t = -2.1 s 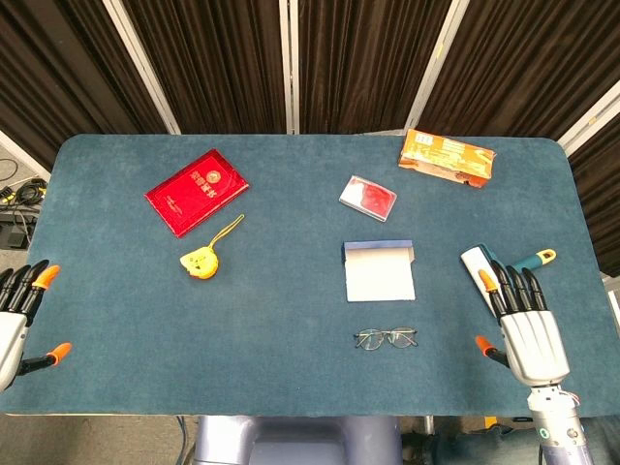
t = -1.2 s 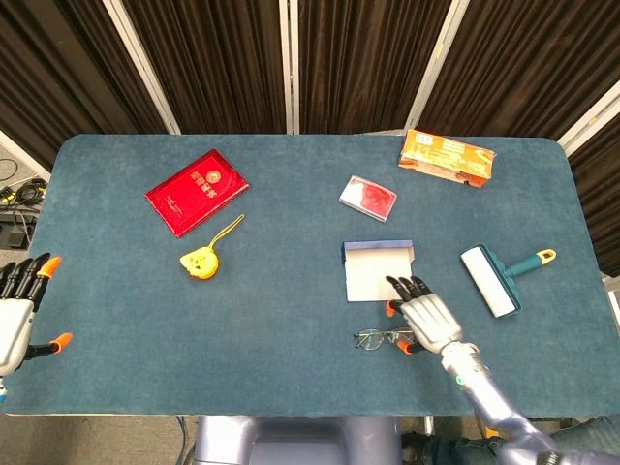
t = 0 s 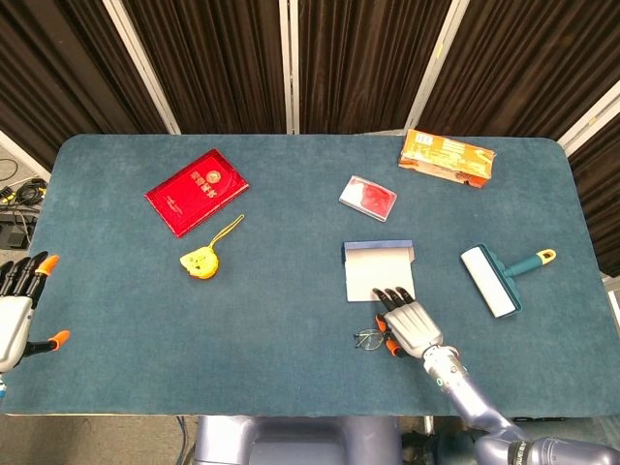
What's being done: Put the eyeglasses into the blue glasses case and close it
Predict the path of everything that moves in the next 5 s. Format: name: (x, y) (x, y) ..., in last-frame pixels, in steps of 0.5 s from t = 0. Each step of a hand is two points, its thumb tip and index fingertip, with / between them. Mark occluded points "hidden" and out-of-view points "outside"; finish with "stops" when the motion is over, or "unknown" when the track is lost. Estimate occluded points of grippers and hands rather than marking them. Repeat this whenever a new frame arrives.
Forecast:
thin-framed eyeglasses: (386, 338) (388, 340) (386, 332) (384, 312) (383, 283) (388, 263) (388, 259) (384, 258) stops
left robot hand: (69, 331)/(58, 256) (69, 331)/(58, 256) (69, 332)/(58, 256) (68, 331)/(56, 255) (65, 328)/(52, 252) (63, 325)/(48, 249) stops
right robot hand: (387, 341)/(384, 331) (388, 338)/(387, 332) (386, 332)/(385, 327) (384, 315)/(383, 309) (384, 286)/(384, 280) (388, 265)/(388, 261) (389, 261)/(389, 256) (386, 261)/(383, 239) (384, 258)/(382, 220) (398, 248)/(396, 205) (401, 248)/(399, 204)

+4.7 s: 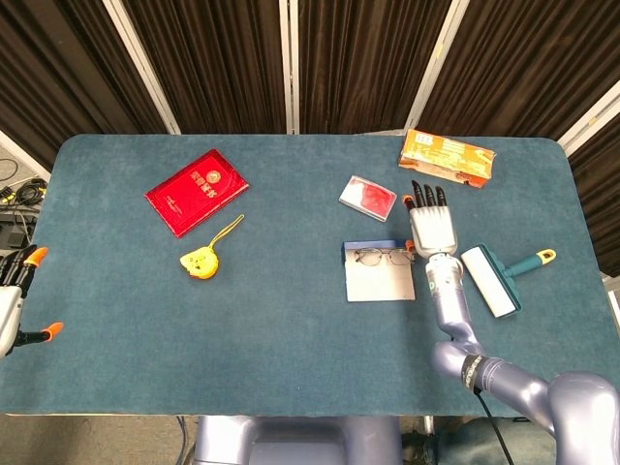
right robot hand: (408, 243)/(406, 199) (397, 250)/(394, 207) (386, 264)/(378, 213) (378, 268)/(366, 213) (378, 258)/(370, 203) (384, 270)/(373, 215) (390, 296)/(371, 242) (391, 304)/(372, 254) (388, 302)/(371, 256) (387, 302)/(371, 260) (386, 296)/(374, 263)

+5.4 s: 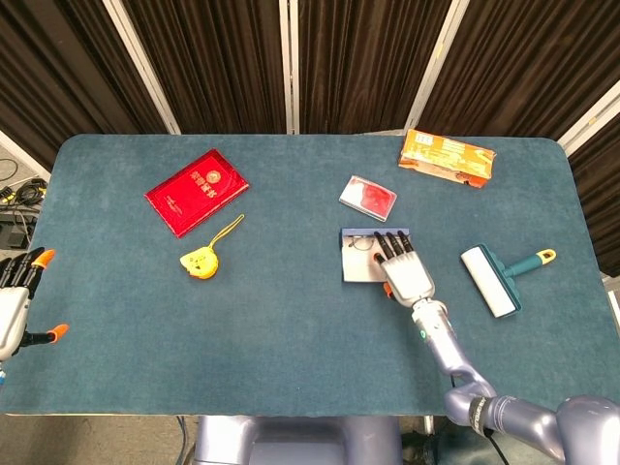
thin-framed eyeglasses: (377, 242) (376, 239) (376, 246) (374, 274) (372, 306) (373, 315) hidden hidden hidden hidden hidden
blue glasses case: (376, 255) (374, 245) (375, 253) (374, 277) (373, 308) (374, 318) stops
right robot hand: (386, 283)/(376, 256) (386, 265)/(378, 236) (385, 271)/(379, 249) (387, 285)/(384, 268) (389, 309)/(383, 294) (385, 316)/(370, 298) (385, 319)/(349, 279) (388, 324)/(350, 289) (383, 322)/(349, 292) (381, 322)/(358, 299) (385, 324)/(352, 293)

